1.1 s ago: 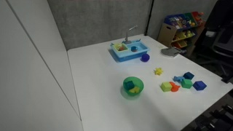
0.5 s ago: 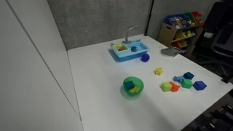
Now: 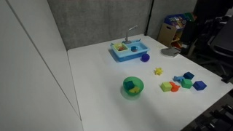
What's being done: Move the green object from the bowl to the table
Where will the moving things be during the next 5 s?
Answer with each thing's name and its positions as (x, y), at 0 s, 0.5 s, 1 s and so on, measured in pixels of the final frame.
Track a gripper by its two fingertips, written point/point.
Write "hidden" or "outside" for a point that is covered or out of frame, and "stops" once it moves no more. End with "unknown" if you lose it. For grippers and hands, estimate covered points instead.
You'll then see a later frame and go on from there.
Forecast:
gripper: (200, 49)/(186, 54) (176, 52)/(163, 58) (162, 60)/(150, 64) (157, 69)/(146, 73) (157, 69)/(145, 73) (149, 75)/(140, 81) (142, 76)/(134, 82) (137, 78)/(130, 84) (135, 81)/(128, 87) (133, 82)/(128, 89) (133, 82)/(128, 89)

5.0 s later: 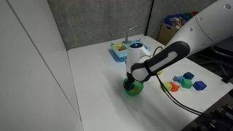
dark green toy animal: (130, 86) (129, 86) (133, 78) (138, 71) (144, 65) (153, 70) (156, 76) (156, 78) stops
gripper: (133, 82)/(128, 89) (131, 83)/(128, 88) (129, 78)/(127, 81) (133, 68)/(132, 69) (146, 65)/(145, 65) (155, 70)/(154, 71) (160, 74)/(155, 77) (161, 72)/(153, 77) (160, 69)/(151, 74) (164, 68)/(154, 73) (169, 64)/(157, 69)

